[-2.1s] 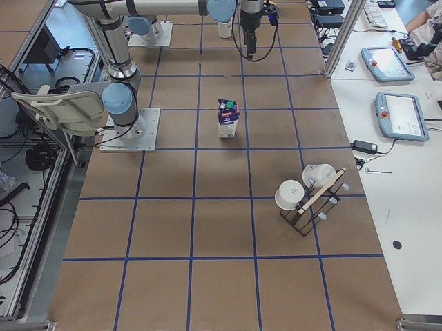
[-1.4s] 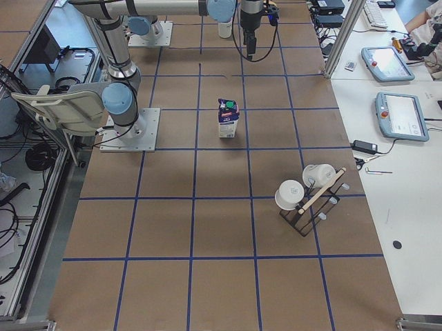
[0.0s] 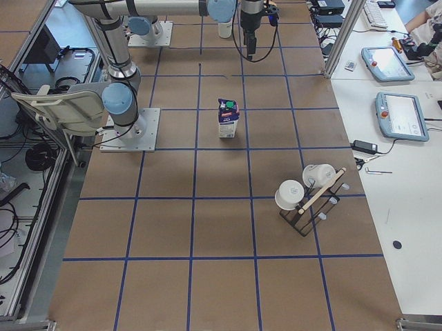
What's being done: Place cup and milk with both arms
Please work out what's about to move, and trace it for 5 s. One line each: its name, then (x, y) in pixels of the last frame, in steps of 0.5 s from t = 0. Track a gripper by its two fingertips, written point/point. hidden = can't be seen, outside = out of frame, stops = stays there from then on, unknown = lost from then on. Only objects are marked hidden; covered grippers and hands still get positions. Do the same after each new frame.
blue and white milk carton: (228, 119) (228, 119) (228, 119) (228, 119) (228, 119) (228, 119) (228, 119) (228, 119) (228, 119) (229, 114) (231, 105)
white cup: (225, 28) (225, 28) (225, 28) (225, 28) (225, 28) hidden hidden hidden (225, 28) (223, 33) (219, 45)
left gripper: outside outside outside outside outside outside outside outside (225, 27)/(227, 22) (223, 32)/(224, 28) (219, 43)/(220, 38)
right gripper: (250, 59)/(250, 54) (250, 59)/(250, 54) (250, 59)/(250, 55) (249, 61)/(249, 56) (249, 62)/(249, 57) (249, 72)/(250, 66) (248, 90)/(249, 83) (242, 102)/(242, 95) (236, 113)/(236, 106) (233, 113)/(233, 106) (235, 102)/(234, 95)

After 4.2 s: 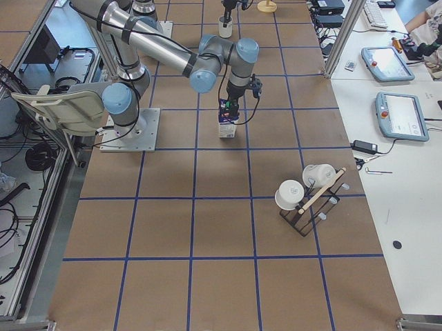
blue and white milk carton: (228, 119) (230, 110) (232, 100) (234, 91) (234, 85) (229, 78) (224, 72) (217, 67) (215, 66) (215, 67) (215, 70)
white cup: (225, 28) (221, 39) (217, 50) (213, 61) (212, 68) stops
left gripper: (225, 27)/(227, 22) (221, 38)/(222, 33) (217, 49)/(218, 44) (213, 59)/(214, 55) (213, 65)/(214, 60) outside outside outside outside outside outside
right gripper: (233, 119)/(233, 112) (234, 108)/(234, 100) (235, 96)/(235, 89) (237, 84)/(236, 78) (236, 77)/(235, 71) (231, 71)/(230, 65) (224, 64)/(224, 59) (218, 59)/(218, 54) (215, 58)/(215, 53) (222, 59)/(222, 53) (234, 60)/(234, 54)

